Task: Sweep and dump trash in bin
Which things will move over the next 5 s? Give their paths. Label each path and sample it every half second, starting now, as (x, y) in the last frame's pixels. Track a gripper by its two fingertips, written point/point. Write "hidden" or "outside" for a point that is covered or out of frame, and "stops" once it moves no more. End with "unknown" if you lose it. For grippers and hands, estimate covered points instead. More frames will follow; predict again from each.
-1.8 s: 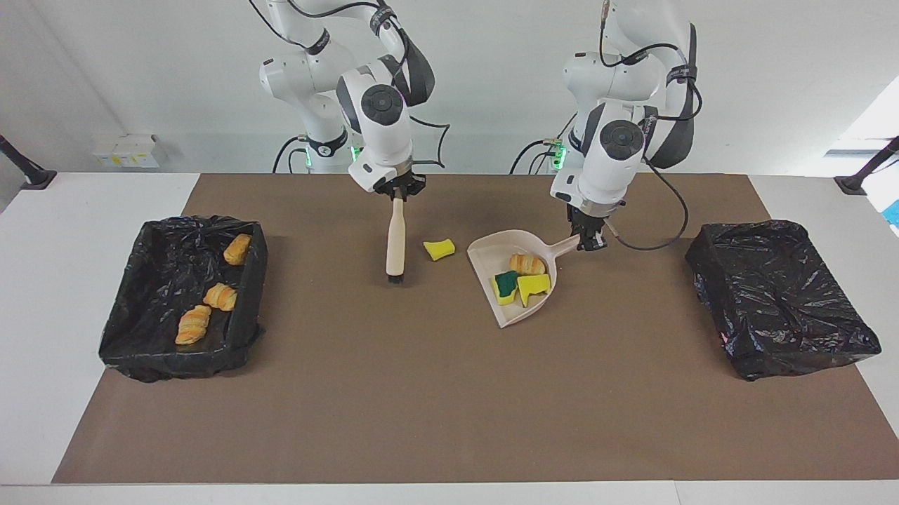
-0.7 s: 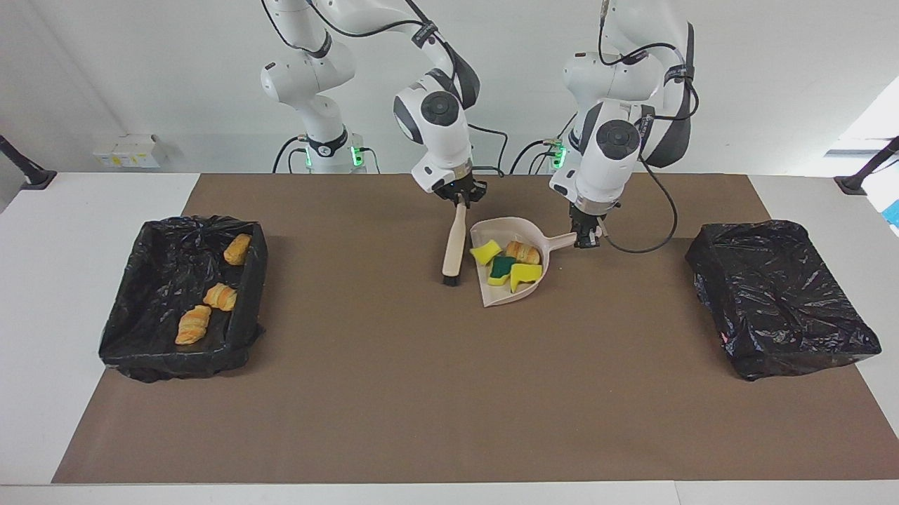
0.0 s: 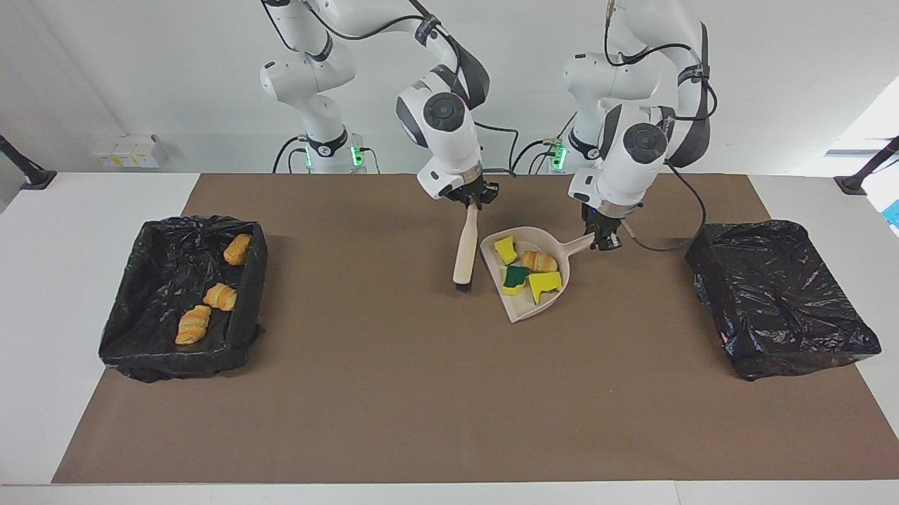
beige hand brush: (466, 247) (461, 232) (490, 217) (494, 218) (490, 212) stops
beige dustpan: (530, 269) (562, 284) (641, 297) (762, 286) (824, 270) (815, 250) (822, 245) (831, 244) (844, 252) (857, 251) (857, 259)
small yellow sponge piece: (506, 250) (532, 266) (603, 284) (717, 281) (782, 273) (772, 253) (762, 253) (752, 256) (745, 263) (741, 261) (737, 261)
green and yellow sponge piece: (515, 279) (550, 296) (633, 313) (759, 306) (825, 289) (812, 269) (808, 271) (799, 276) (778, 291) stops
notched yellow sponge piece: (545, 285) (583, 294) (667, 305) (785, 291) (844, 267) (840, 245) (845, 245) (844, 249) (825, 263) (831, 265) (831, 273)
croissant: (538, 261) (570, 272) (642, 284) (747, 274) (803, 256) (800, 236) (792, 237) (783, 241) (773, 252) (774, 255) (770, 264)
robot's left gripper: (589, 238)/(595, 248) (619, 239)/(628, 249) (677, 239)/(690, 247) (767, 217)/(783, 223) (810, 195)/(826, 198) (824, 173)/(841, 175) (856, 168)/(874, 173) (880, 168)/(898, 174) (898, 175)/outside outside outside
robot's right gripper: (469, 207)/(479, 208) (461, 193)/(471, 193) (486, 185)/(495, 185) (485, 190)/(501, 189) (462, 186)/(498, 186) (409, 188)/(450, 182) (308, 209)/(356, 205) (227, 212)/(278, 211) (183, 179)/(235, 179) (191, 175)/(242, 175) (193, 175)/(244, 175)

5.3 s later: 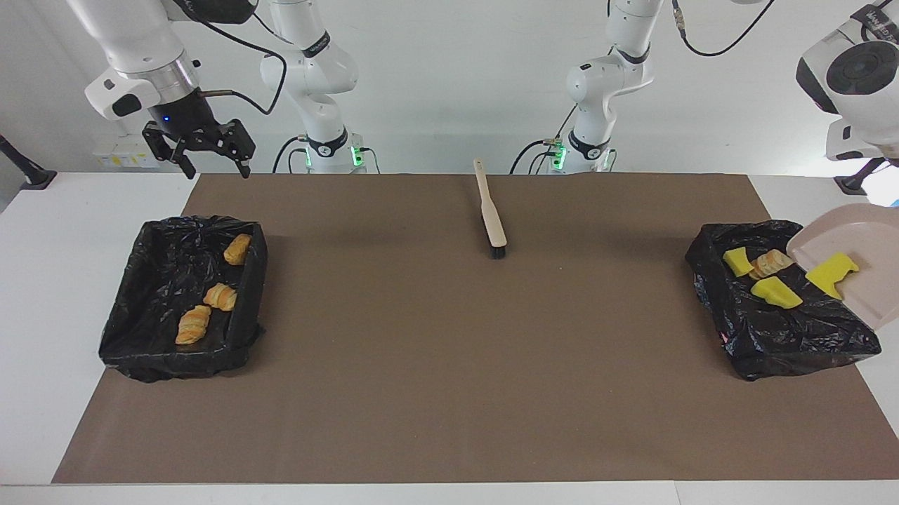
beige dustpan: (858, 260) (858, 262) (841, 271) (783, 287) (720, 304) (599, 326) (507, 349) (485, 344) (480, 339) stops
notched yellow sponge piece: (832, 274) (796, 291) (764, 306) hidden hidden (764, 306) stops
robot's left gripper: outside outside outside (876, 193)/(897, 199) (735, 219)/(754, 224) (592, 245)/(608, 247) (499, 280)/(512, 281) (486, 276)/(499, 278) (478, 273)/(494, 276) (495, 276)/(534, 278) (579, 266)/(619, 265)

